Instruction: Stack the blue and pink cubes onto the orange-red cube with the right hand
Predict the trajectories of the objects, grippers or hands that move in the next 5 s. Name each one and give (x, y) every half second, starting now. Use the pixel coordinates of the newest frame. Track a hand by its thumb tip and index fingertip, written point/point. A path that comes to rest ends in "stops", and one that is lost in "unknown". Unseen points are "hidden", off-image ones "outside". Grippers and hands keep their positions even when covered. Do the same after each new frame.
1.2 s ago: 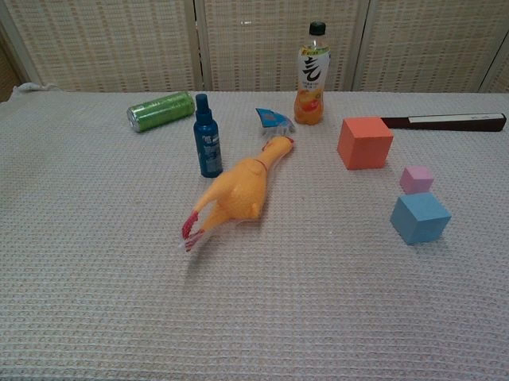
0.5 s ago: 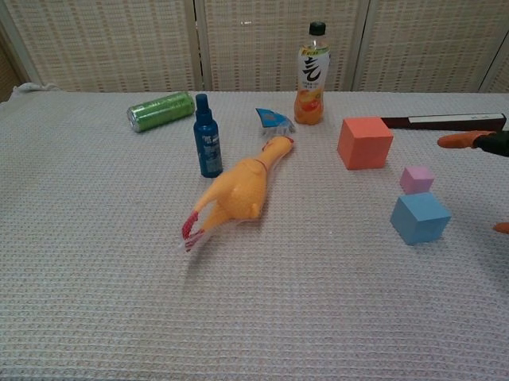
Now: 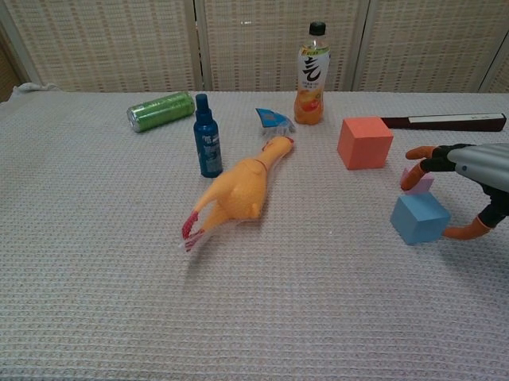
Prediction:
blue cube: (420, 217) (420, 217) (410, 153) (376, 97) (369, 110) (371, 113) stops
right robot hand: (443, 232)/(404, 187) (431, 227)/(409, 194) (421, 161)/(399, 130) (384, 102)/(369, 76) (376, 114)/(361, 90) (378, 117)/(363, 94) (381, 119)/(367, 95) (384, 120)/(364, 94) (395, 113)/(369, 60) (466, 167)/(430, 126) (442, 188)/(417, 161)

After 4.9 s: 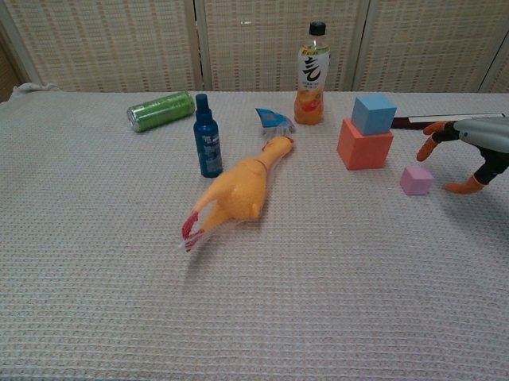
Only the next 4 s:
pink cube: (417, 180) (417, 180) (419, 171) (408, 103) (383, 70) (389, 86) (383, 93) stops
right robot hand: (446, 187)/(419, 160) (425, 189)/(410, 168) (423, 178)/(412, 159) (414, 110)/(401, 88) (386, 73)/(376, 55) (393, 90)/(383, 72) (387, 97)/(377, 79) (385, 95)/(376, 78) (386, 98)/(370, 79)

